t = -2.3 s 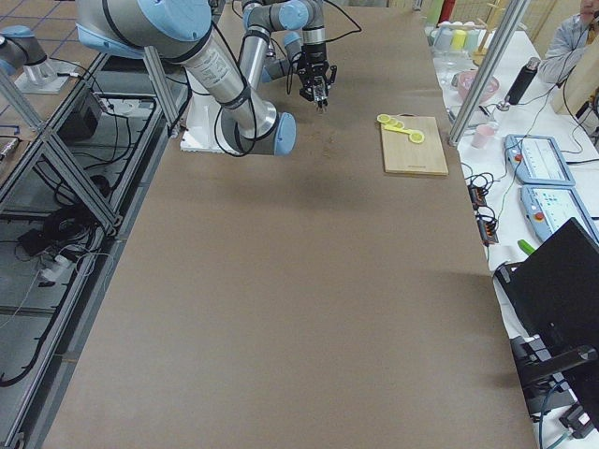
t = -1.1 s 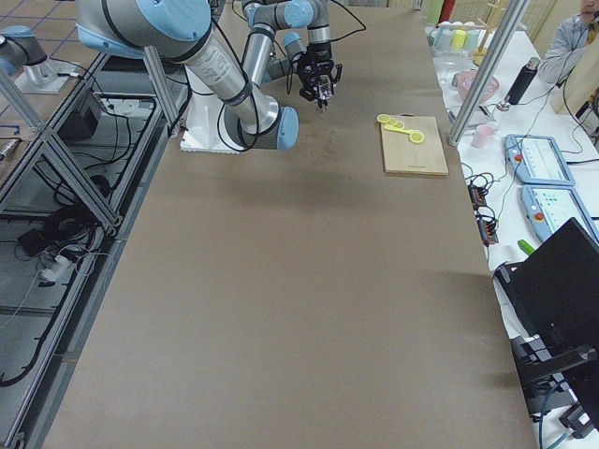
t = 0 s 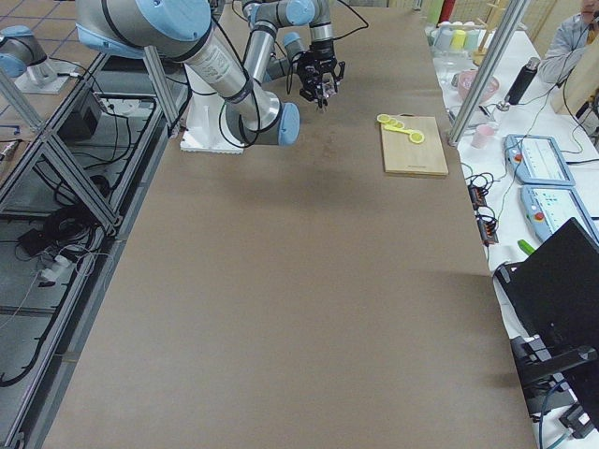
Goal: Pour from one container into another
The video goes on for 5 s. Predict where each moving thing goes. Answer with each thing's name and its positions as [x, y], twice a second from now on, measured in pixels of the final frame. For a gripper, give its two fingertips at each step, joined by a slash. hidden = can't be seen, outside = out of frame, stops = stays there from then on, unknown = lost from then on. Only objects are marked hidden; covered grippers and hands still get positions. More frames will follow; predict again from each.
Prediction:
clear glass cup: [328, 87] [329, 86] [334, 86] [341, 86] [347, 85] [357, 95] [368, 106] [374, 113] hidden hidden hidden
steel jigger: [321, 102] [321, 102] [321, 102] [321, 102] [321, 102] hidden hidden hidden hidden [353, 67] [357, 61]
robot's left gripper: [327, 105]/[323, 107] [327, 105]/[323, 107] [327, 105]/[323, 107] [327, 105]/[323, 107] [327, 106]/[323, 107] [328, 105]/[323, 107] [335, 96]/[331, 98] [344, 85]/[340, 87] [347, 83]/[343, 85] [355, 75]/[351, 78] [363, 65]/[360, 68]
robot's right gripper: [323, 96]/[335, 94] [324, 97]/[336, 94] [326, 95]/[338, 92] [333, 91]/[346, 89] [344, 95]/[357, 94] [354, 100]/[367, 99] [362, 109]/[375, 108] [369, 128]/[383, 128] [367, 152]/[381, 153] [362, 170]/[376, 172] [353, 189]/[367, 191]

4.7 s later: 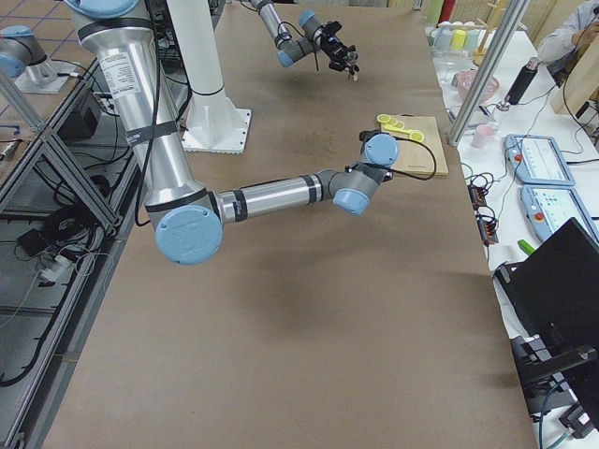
steel jigger: [353, 67] [359, 58] [363, 52] [364, 50] [366, 53] [367, 58] [368, 63] [367, 63] [365, 65] [362, 68] [358, 71]
robot's left gripper: [359, 71]/[355, 74] [365, 62]/[362, 65] [372, 52]/[370, 54] [369, 52]/[368, 55] [370, 56]/[369, 58] [373, 60]/[373, 62] [374, 65]/[375, 67] [374, 66]/[375, 67] [370, 66]/[371, 68] [365, 69]/[366, 71] [362, 72]/[363, 74]
robot's right gripper: [358, 178]/[372, 180] [353, 194]/[367, 196] [352, 201]/[365, 205] [344, 200]/[356, 205] [338, 205]/[350, 209] [336, 206]/[348, 211] [336, 206]/[348, 210] [337, 205]/[349, 210] [338, 204]/[350, 209] [336, 203]/[352, 210] [335, 201]/[353, 207]

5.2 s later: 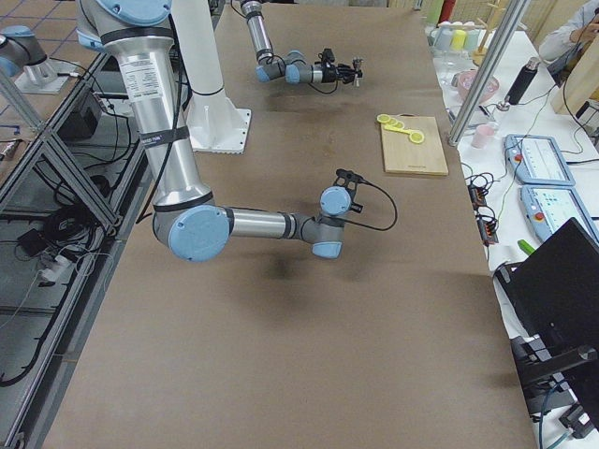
steel jigger: [357, 72] [353, 76] [350, 80] [348, 82] stops
robot's left gripper: [361, 73]/[362, 75] [358, 77]/[359, 79] [354, 81]/[355, 84] [352, 83]/[353, 86] [352, 83]/[353, 86] [352, 83]/[353, 86] [351, 82]/[353, 87] [347, 81]/[351, 90] [340, 78]/[343, 88] [331, 62]/[332, 73] [331, 54]/[330, 65]
robot's right gripper: [335, 198]/[354, 205] [336, 192]/[359, 200] [353, 189]/[377, 199] [373, 199]/[395, 215] [384, 213]/[400, 236] [382, 246]/[389, 275] [369, 281]/[370, 311] [361, 285]/[362, 315] stops

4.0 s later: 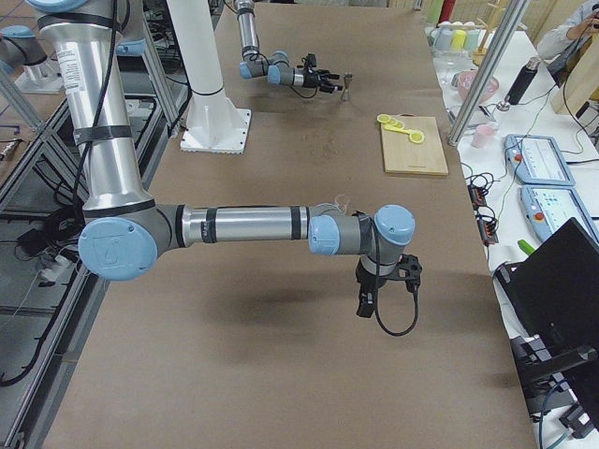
robot's left gripper: [340, 78]/[343, 88] [331, 62]/[333, 73] [331, 54]/[331, 65] [331, 51]/[329, 65] [337, 50]/[333, 66] [353, 49]/[347, 63] [367, 46]/[362, 59] [372, 38]/[370, 49] [365, 31]/[367, 39] [353, 20]/[354, 28] [340, 8]/[338, 15]
robot's right gripper: [361, 284]/[361, 313] [361, 282]/[361, 312] [361, 280]/[361, 311] [361, 280]/[361, 310] [362, 280]/[361, 310] [361, 281]/[360, 311] [364, 275]/[364, 306] [364, 257]/[367, 287] [354, 265]/[355, 294] [350, 267]/[352, 296] [346, 271]/[347, 300]

